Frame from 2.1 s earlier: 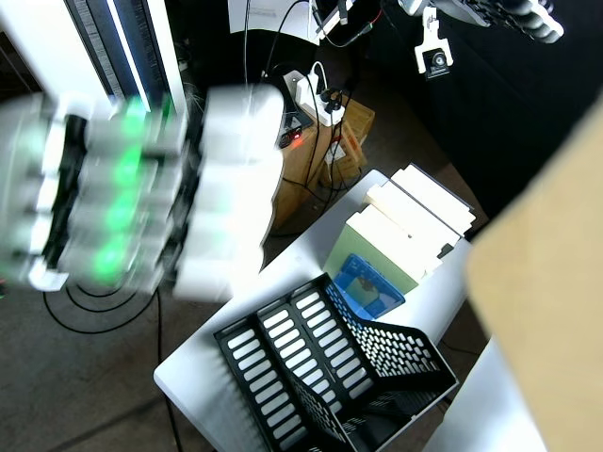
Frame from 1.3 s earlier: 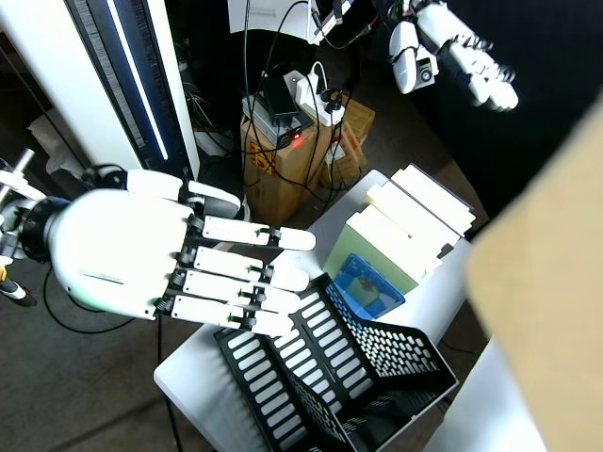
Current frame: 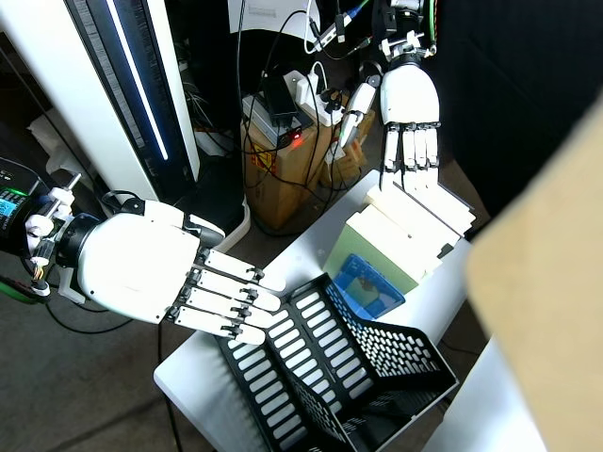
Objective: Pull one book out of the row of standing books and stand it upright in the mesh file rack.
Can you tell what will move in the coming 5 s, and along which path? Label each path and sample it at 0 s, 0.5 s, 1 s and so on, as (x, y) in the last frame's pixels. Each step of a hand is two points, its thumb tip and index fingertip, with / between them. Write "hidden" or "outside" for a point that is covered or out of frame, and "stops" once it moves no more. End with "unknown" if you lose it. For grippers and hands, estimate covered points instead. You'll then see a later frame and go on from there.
beige book: (392, 236) (392, 236) (391, 235) (385, 231) (383, 229) (383, 229) (383, 229) (383, 229) (383, 229) (379, 226) (367, 218)
left robot hand: (225, 237)/(285, 284) (222, 243)/(282, 290) (223, 243)/(281, 292) (221, 244)/(279, 293) (218, 247)/(275, 296) stops
right robot hand: (341, 146)/(386, 190) (343, 155)/(385, 194) (347, 159)/(384, 197) (326, 151)/(357, 195) (318, 137)/(346, 181) (328, 144)/(361, 187) (328, 148)/(363, 189) (329, 152)/(366, 191) (330, 154)/(367, 194) (320, 148)/(356, 187) (301, 130)/(333, 173)

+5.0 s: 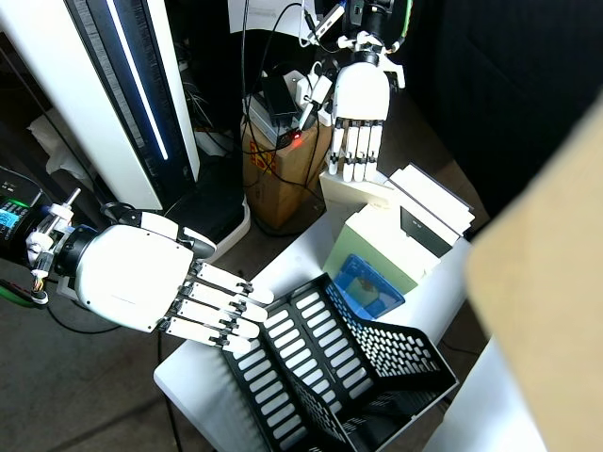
left robot hand: (216, 250)/(273, 298) (215, 252)/(273, 299) (230, 239)/(284, 277) (256, 216)/(303, 239) (282, 193)/(322, 202) (312, 183)/(344, 177) (344, 177)/(367, 155) (344, 181)/(374, 157) (345, 185)/(381, 158) (342, 186)/(379, 162) (337, 186)/(372, 168)
right robot hand: (301, 130)/(333, 173) (293, 124)/(324, 167) (307, 119)/(344, 159) (338, 115)/(382, 148) (368, 111)/(421, 138) (385, 113)/(441, 136) (399, 117)/(457, 137) (407, 115)/(463, 135) (415, 113)/(469, 132) stops

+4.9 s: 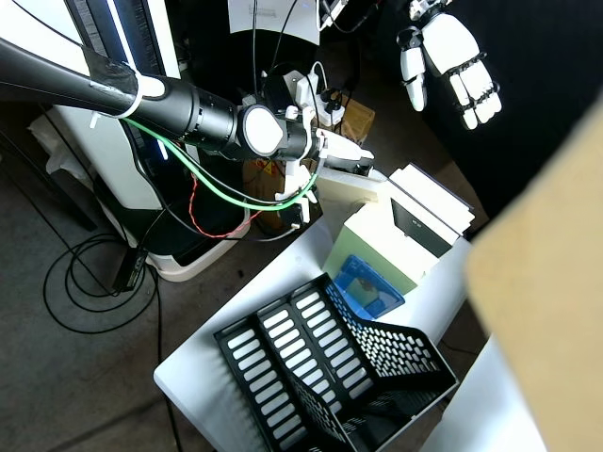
beige book: (362, 215) (361, 216) (355, 220) (359, 211) (364, 195) (380, 180) (389, 175) (389, 182) (364, 231) (339, 281) (340, 304)
left robot hand: (337, 186)/(372, 167) (334, 187)/(369, 174) (328, 193)/(363, 184) (327, 178)/(360, 169) (331, 158)/(365, 149) (341, 137)/(376, 128) (341, 131)/(382, 123) (333, 137)/(382, 125) (324, 197)/(373, 182) (314, 256)/(363, 240) (328, 282)/(377, 272)
right robot hand: (419, 110)/(471, 128) (416, 110)/(469, 129) (416, 111)/(467, 130) (417, 110)/(471, 128) (417, 109)/(473, 127) (413, 112)/(469, 131) (413, 115)/(469, 135) (410, 118)/(464, 139) (408, 121)/(463, 142) (406, 123)/(462, 145) (402, 125)/(457, 147)

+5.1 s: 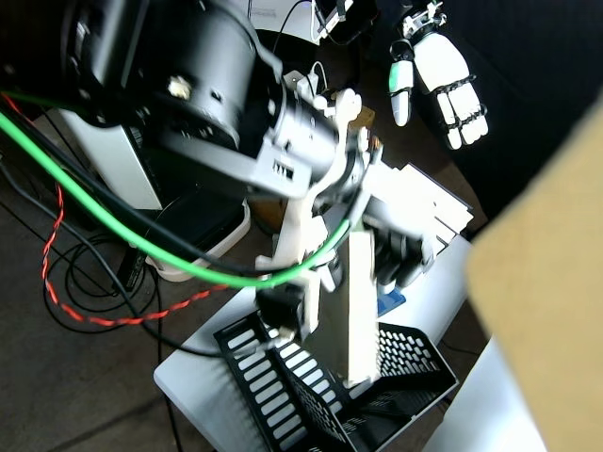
beige book: (340, 309) (349, 334) (364, 342) (371, 358) (365, 373) (359, 386) (350, 369) (346, 354) (347, 351) stops
left robot hand: (331, 287)/(380, 279) (337, 311)/(388, 300) (358, 314)/(406, 302) (367, 330)/(412, 324) (364, 344)/(405, 347) (359, 358)/(398, 366) (361, 363)/(415, 368) (371, 339)/(438, 335) (383, 299)/(454, 284) (396, 259)/(470, 233) (365, 217)/(448, 206)

